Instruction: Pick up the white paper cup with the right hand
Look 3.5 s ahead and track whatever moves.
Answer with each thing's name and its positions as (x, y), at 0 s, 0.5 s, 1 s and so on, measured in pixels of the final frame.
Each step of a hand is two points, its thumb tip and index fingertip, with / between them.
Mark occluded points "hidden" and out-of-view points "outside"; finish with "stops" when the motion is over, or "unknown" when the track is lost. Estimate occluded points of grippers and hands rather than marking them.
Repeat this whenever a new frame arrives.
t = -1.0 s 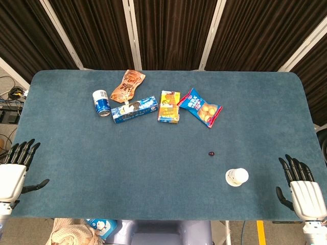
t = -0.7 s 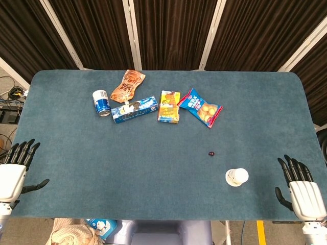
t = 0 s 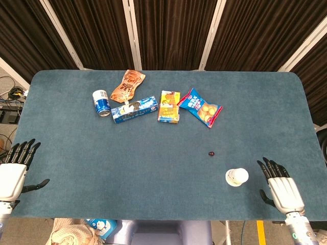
white paper cup: (237, 177) (237, 177) (237, 177) (235, 178) (229, 172) (217, 155) (214, 153) (213, 153)
right hand: (261, 190)/(257, 161) (252, 187)/(249, 160) (243, 188)/(239, 161) (240, 186)/(236, 168) (233, 179)/(231, 163) (221, 162)/(220, 146) (216, 159)/(215, 144) (219, 160)/(217, 134)

